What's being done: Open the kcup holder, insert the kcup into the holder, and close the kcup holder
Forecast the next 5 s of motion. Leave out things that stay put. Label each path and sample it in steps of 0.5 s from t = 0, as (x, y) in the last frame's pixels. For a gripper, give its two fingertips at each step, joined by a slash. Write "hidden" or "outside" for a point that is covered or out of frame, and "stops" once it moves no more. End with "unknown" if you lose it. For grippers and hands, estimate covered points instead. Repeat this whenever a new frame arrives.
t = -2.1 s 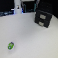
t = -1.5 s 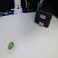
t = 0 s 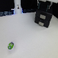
black k-cup holder drawer with silver handle: (43, 15) (43, 15) (43, 15) (43, 15) (43, 15) (43, 16) (43, 17) (43, 19) (42, 21) (42, 22) (42, 22)
robot gripper with teal finger pads: (38, 9)/(47, 11) (40, 12)/(47, 15) (40, 15)/(47, 18) (40, 17)/(46, 20) (40, 17)/(45, 19) (40, 17)/(45, 19) (39, 20)/(45, 23) (38, 23)/(44, 26) (37, 27)/(44, 30) (35, 29)/(43, 33) (33, 29)/(42, 35)

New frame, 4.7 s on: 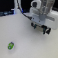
white k-cup with green lid: (11, 47) (11, 47) (11, 47) (11, 47) (11, 47) (11, 47) (11, 47) (11, 46) (12, 45) (17, 37) (23, 26)
robot gripper with teal finger pads: (35, 29)/(44, 34) (32, 29)/(41, 36) (25, 31)/(32, 41) (17, 34)/(21, 46) (11, 37)/(12, 50) (11, 41)/(10, 53) (11, 42)/(10, 53) (11, 43)/(10, 51) (12, 41)/(11, 48) (16, 33)/(16, 39) (22, 22)/(24, 27)

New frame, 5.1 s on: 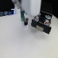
white k-cup with green lid: (25, 24) (33, 17) (41, 11) (44, 10) (46, 10) (45, 11) (45, 14) (44, 16) (44, 16) (44, 14) (44, 14)
robot gripper with teal finger pads: (23, 19)/(26, 25) (30, 13)/(35, 17) (37, 7)/(44, 9) (41, 7)/(47, 9) (43, 7)/(49, 9) (43, 9)/(48, 11) (42, 12)/(47, 13) (41, 14)/(46, 16) (41, 14)/(47, 15) (41, 12)/(47, 14) (41, 12)/(46, 14)

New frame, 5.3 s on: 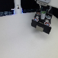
white k-cup with green lid: (43, 15) (43, 17) (42, 19) (42, 19) (42, 19) (42, 19) (42, 19) hidden hidden hidden hidden
black k-cup holder drawer with silver handle: (42, 22) (42, 22) (42, 22) (42, 22) (42, 22) (42, 22) (42, 22) (42, 22) (42, 22) (42, 20) (43, 19)
robot gripper with teal finger pads: (41, 13)/(46, 15) (40, 16)/(45, 18) (40, 18)/(46, 20) (40, 16)/(48, 18) (39, 15)/(49, 18) (38, 17)/(48, 20) (36, 22)/(47, 27) (36, 28)/(46, 32) (36, 30)/(46, 32) (39, 29)/(48, 30) (42, 27)/(50, 27)

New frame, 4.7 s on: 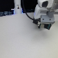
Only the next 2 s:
black k-cup holder drawer with silver handle: (43, 19) (43, 18) (43, 17) (43, 16) (43, 15)
robot gripper with teal finger pads: (40, 28)/(48, 29) (43, 26)/(51, 26) (45, 24)/(52, 23) (47, 21)/(53, 20) (49, 19)/(54, 17)

